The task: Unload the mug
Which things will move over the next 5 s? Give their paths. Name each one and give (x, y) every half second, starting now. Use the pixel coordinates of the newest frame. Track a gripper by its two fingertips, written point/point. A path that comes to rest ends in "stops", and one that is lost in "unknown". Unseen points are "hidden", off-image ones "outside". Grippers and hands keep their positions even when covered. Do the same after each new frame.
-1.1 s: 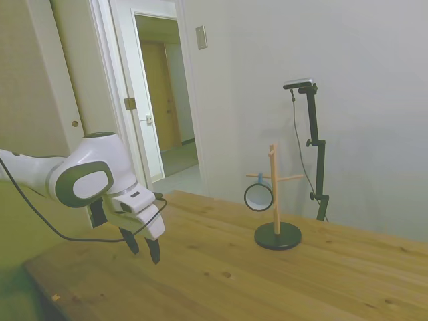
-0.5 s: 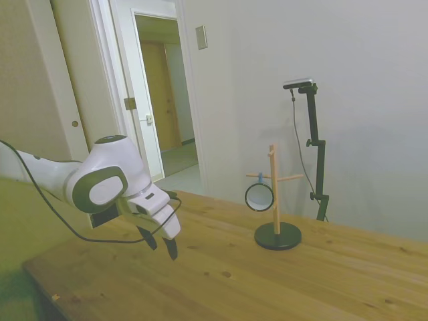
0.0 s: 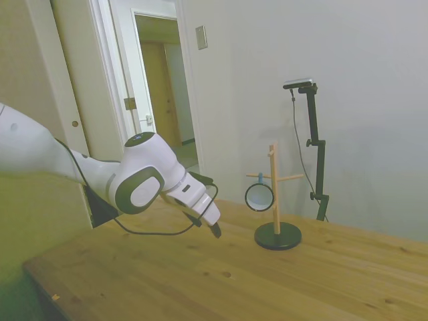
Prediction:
blue mug: (259, 195) (259, 195) (259, 195) (259, 195) (257, 194) (256, 192) (255, 191) (247, 189) (236, 188) (217, 199) (197, 224)
gripper: (217, 236)/(199, 226) (243, 213)/(225, 205) (255, 201)/(236, 195) (258, 197)/(238, 193) (258, 196)/(239, 193) (252, 195)/(243, 193) (248, 194)/(246, 193) (240, 190)/(240, 190) (230, 187)/(230, 187) (211, 195)/(211, 195) (184, 222)/(184, 222)

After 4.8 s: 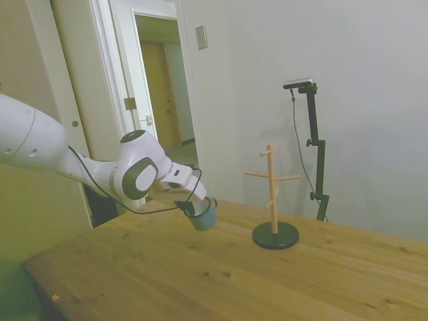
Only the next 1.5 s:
blue mug: (201, 213) (190, 239) (188, 251) (188, 251)
gripper: (195, 212)/(195, 212) (179, 238)/(179, 238) (178, 249)/(178, 249) (179, 249)/(176, 248)

